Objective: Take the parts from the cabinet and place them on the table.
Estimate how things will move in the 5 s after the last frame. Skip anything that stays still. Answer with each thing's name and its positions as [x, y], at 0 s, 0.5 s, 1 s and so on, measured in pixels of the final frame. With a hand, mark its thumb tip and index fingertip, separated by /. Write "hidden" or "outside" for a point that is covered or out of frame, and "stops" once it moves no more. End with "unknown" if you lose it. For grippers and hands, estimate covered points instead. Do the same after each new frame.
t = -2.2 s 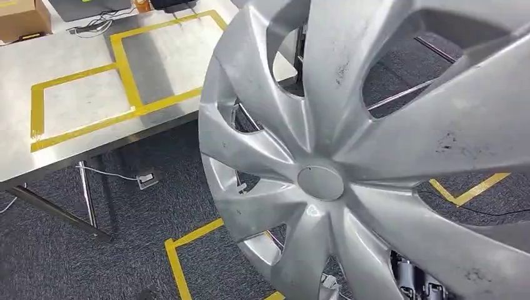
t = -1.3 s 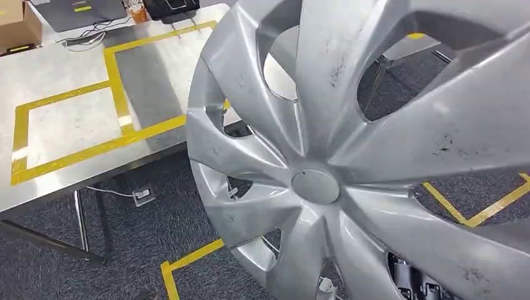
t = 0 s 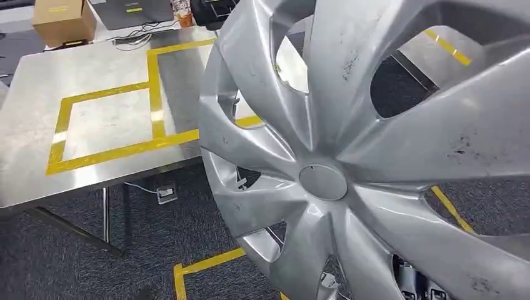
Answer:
silver plastic hubcap: [355, 161] [357, 159] [356, 160] [356, 160] [356, 160] [354, 161] [353, 162] [354, 162] [355, 160] [370, 141] [406, 112]
right robot hand: [441, 298]/[409, 298] [444, 297]/[413, 296] [442, 297]/[411, 296] [441, 297]/[410, 296] [440, 297]/[409, 297] [439, 298]/[408, 298] [441, 298]/[409, 298] [441, 298]/[410, 298] [439, 298]/[407, 296] [430, 277]/[399, 270] [421, 201]/[406, 191]

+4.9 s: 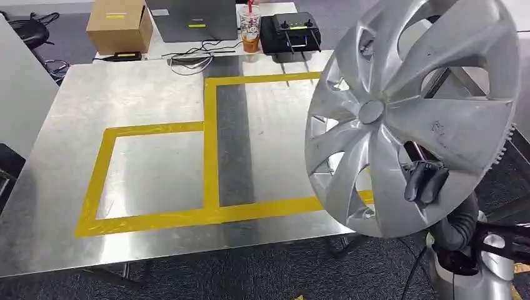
silver plastic hubcap: [404, 113] [414, 108] [405, 114] [378, 124] [351, 133] [330, 139] [320, 148] [317, 161] [323, 163] [345, 151] [365, 139]
right robot hand: [426, 207]/[410, 196] [399, 176]/[389, 168] [402, 179]/[401, 162] [385, 176]/[380, 160] [368, 174]/[359, 157] [353, 173]/[343, 156] [347, 179]/[338, 165] [350, 190]/[340, 179] [361, 187]/[351, 177] [380, 175]/[371, 164] [385, 169]/[375, 157]

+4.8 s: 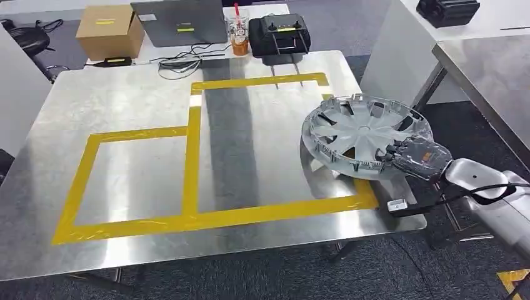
silver plastic hubcap: [367, 137] [363, 142] [330, 140] [298, 139] [279, 145] [261, 150] [261, 149] [266, 150] [270, 148] [275, 139] [265, 124]
right robot hand: [388, 167]/[378, 155] [380, 171]/[370, 161] [350, 169]/[340, 158] [320, 168]/[309, 155] [296, 174]/[275, 148] [273, 179]/[242, 140] [290, 128]/[288, 88] [336, 120]/[336, 90] [386, 136]/[377, 127] [424, 137]/[404, 154] [430, 143]/[410, 160]

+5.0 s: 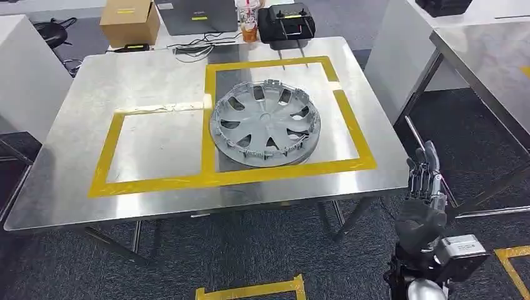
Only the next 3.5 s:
silver plastic hubcap: [265, 124] [272, 109] [269, 97] [265, 84] [263, 71] [270, 55] [275, 42] [278, 31]
right robot hand: [430, 143]/[410, 160] [441, 149]/[421, 167] [440, 176]/[425, 194] [439, 202]/[430, 220] [439, 223]/[433, 241] outside outside outside

